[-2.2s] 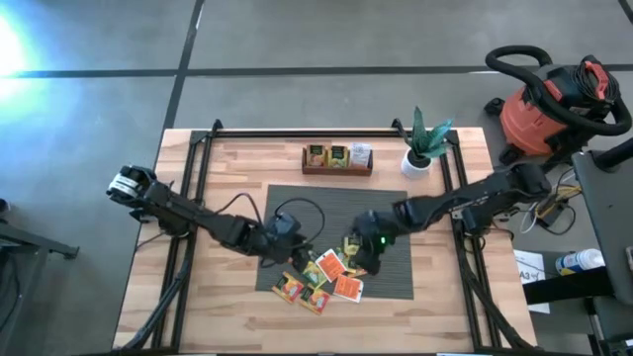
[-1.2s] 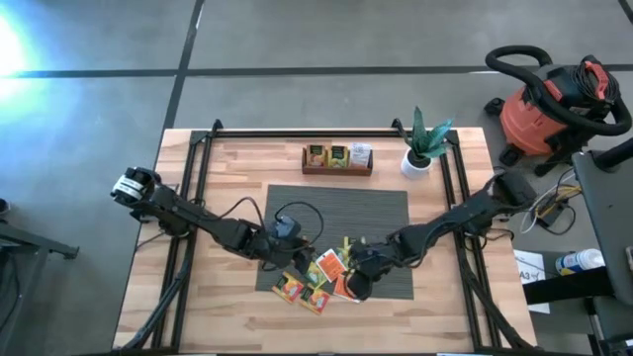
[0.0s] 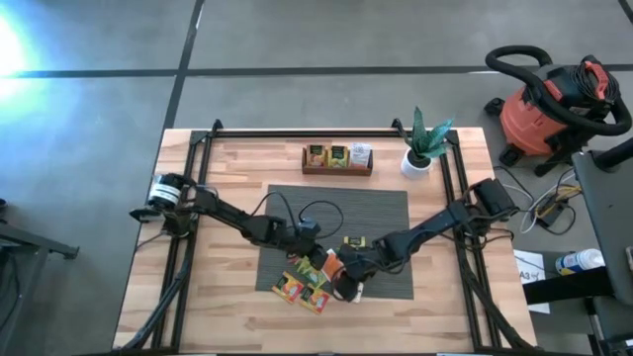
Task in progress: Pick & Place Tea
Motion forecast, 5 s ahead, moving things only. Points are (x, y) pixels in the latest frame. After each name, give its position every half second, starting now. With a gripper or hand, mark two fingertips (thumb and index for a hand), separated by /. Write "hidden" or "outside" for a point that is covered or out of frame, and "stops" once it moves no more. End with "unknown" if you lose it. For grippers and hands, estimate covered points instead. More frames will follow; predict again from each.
white and orange tea packet: (332, 265) (336, 266) (335, 266) (334, 262) (322, 257) (322, 257) (335, 259) (351, 269) (364, 270) (369, 267) (368, 265)
robot's left gripper: (322, 250)/(328, 255) (328, 257)/(333, 262) (331, 263)/(335, 268) (333, 265)/(333, 265) (326, 248)/(326, 248) (319, 250)/(319, 250) (331, 262)/(331, 262) (347, 272)/(347, 272) (360, 270)/(360, 270) (363, 266)/(363, 266) (363, 258)/(363, 258)
robot's right gripper: (337, 283)/(339, 281) (337, 281)/(339, 279) (337, 279)/(338, 277) (334, 279)/(336, 277) (350, 243)/(351, 240) (353, 230)/(353, 227) (347, 230)/(346, 227) (356, 245)/(353, 243) (362, 254)/(358, 251) (369, 258)/(367, 257) (369, 258)/(369, 258)

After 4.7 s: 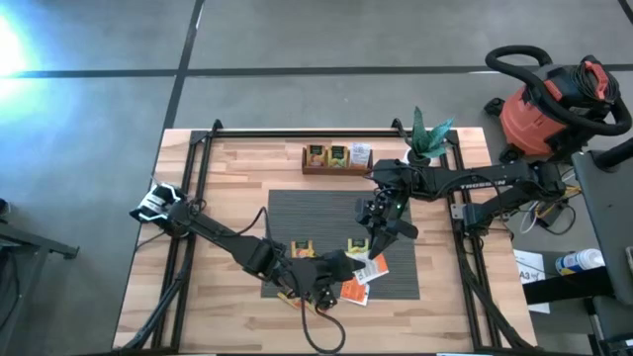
white and orange tea packet: (370, 267) (367, 263) (351, 238) (339, 191) (337, 181) (334, 181) (329, 185) (324, 191) (335, 218) (352, 226) (354, 227)
robot's left gripper: (364, 262)/(364, 262) (362, 252)/(361, 252) (350, 226)/(348, 231) (302, 195)/(309, 201) (309, 194)/(313, 199) (321, 193)/(321, 196) (328, 191)/(328, 194) (331, 197)/(331, 198) (333, 226)/(334, 227) (352, 231)/(352, 232) (353, 228)/(353, 229)
robot's right gripper: (370, 259)/(370, 258) (367, 256)/(367, 256) (355, 235)/(355, 235) (344, 187)/(344, 187) (346, 173)/(346, 173) (340, 185)/(340, 185) (337, 184)/(337, 184) (333, 192)/(333, 191) (351, 212)/(352, 205) (359, 217)/(358, 208) (357, 224)/(356, 217)

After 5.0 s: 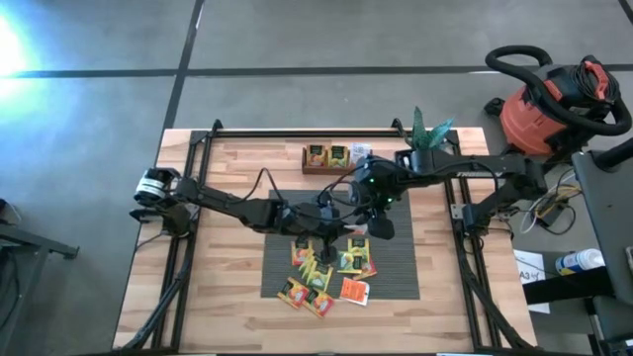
white and orange tea packet: (354, 227) (353, 224) (353, 225) (355, 218) hidden hidden (358, 159) stops
robot's left gripper: (353, 228)/(353, 229) (351, 227)/(351, 228) (351, 227)/(351, 228) (350, 224)/(351, 227) (334, 214)/(339, 225) (325, 215)/(332, 224) (311, 203)/(320, 211) (307, 202)/(316, 209) stops
robot's right gripper: (357, 224)/(356, 217) (356, 220)/(354, 211) (354, 225)/(352, 219) (354, 222)/(354, 222) (357, 189)/(357, 189) (364, 160)/(364, 160) (359, 156)/(359, 156) (358, 159)/(358, 159) (358, 157)/(358, 157) (358, 158)/(358, 158) (358, 155)/(358, 152)

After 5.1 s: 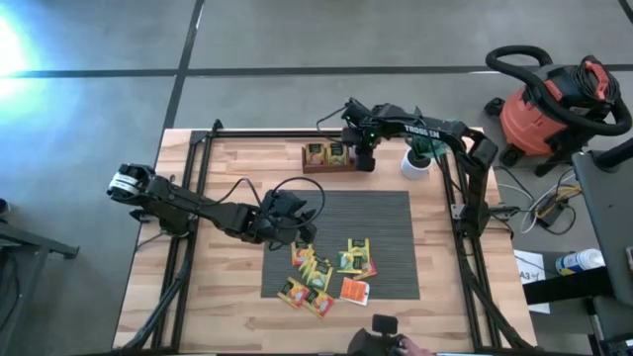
human hand: (399, 350)/(403, 340) (408, 354)/(415, 346) outside outside outside outside outside outside outside outside outside
robot's left gripper: (306, 202)/(315, 209) (306, 202)/(315, 209) (309, 209)/(317, 216) (307, 242)/(313, 251) (301, 255)/(308, 263) (303, 256)/(310, 264) (305, 247)/(312, 252) (318, 247)/(325, 251) (328, 250)/(334, 258) (336, 253)/(340, 262) (336, 257)/(340, 266)
robot's right gripper: (359, 154)/(359, 149) (360, 137)/(361, 133) (352, 179)/(352, 177) (350, 233)/(350, 230) (367, 243)/(368, 240) (383, 262)/(384, 260) (375, 263)/(376, 261) (370, 266)/(371, 265) (360, 265)/(361, 263) stops

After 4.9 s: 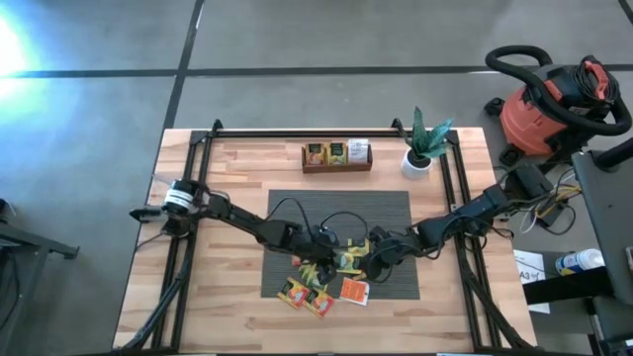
green tea packet: (350, 262) (350, 262) (349, 263) (349, 263) (348, 258) (351, 235) (347, 199) (336, 163) (334, 154) stops
robot's left gripper: (336, 256)/(339, 266) (338, 257)/(342, 267) (340, 259)/(344, 268) (341, 258)/(344, 268) (341, 256)/(345, 265) (339, 240)/(344, 249) (305, 206)/(314, 213) (293, 203)/(302, 211) (281, 188)/(291, 195) (275, 187)/(285, 192) (275, 187)/(285, 193)
robot's right gripper: (359, 267)/(362, 265) (359, 267)/(366, 263) (358, 265)/(365, 262) (355, 264)/(360, 262) (356, 259)/(357, 258) (350, 239)/(350, 239) (345, 169)/(345, 169) (344, 149)/(344, 149) (336, 148)/(336, 148) (342, 157)/(342, 157) (329, 153)/(329, 153)

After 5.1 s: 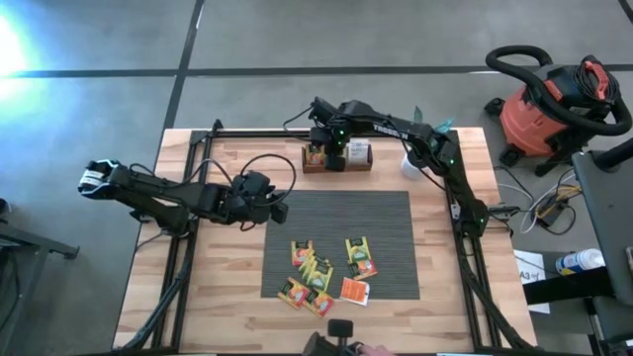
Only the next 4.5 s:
green tea packet: (330, 155) (333, 150) (335, 145) (344, 145) (336, 160) (331, 165) stops
robot's left gripper: (275, 187)/(284, 193) (275, 187)/(284, 193) (274, 187)/(284, 193) (277, 182)/(286, 188) (310, 184)/(315, 191) (326, 180)/(331, 187) (328, 174)/(332, 181) (328, 175)/(332, 182) (318, 183)/(322, 192) (318, 180)/(319, 186)
robot's right gripper: (328, 153)/(328, 153) (334, 154)/(334, 154) (327, 147)/(327, 147) (334, 141)/(334, 141) (335, 153)/(335, 153) (330, 155)/(330, 155) (328, 161)/(328, 161) (331, 167)/(331, 167) (331, 166)/(331, 166) (329, 161)/(329, 161)

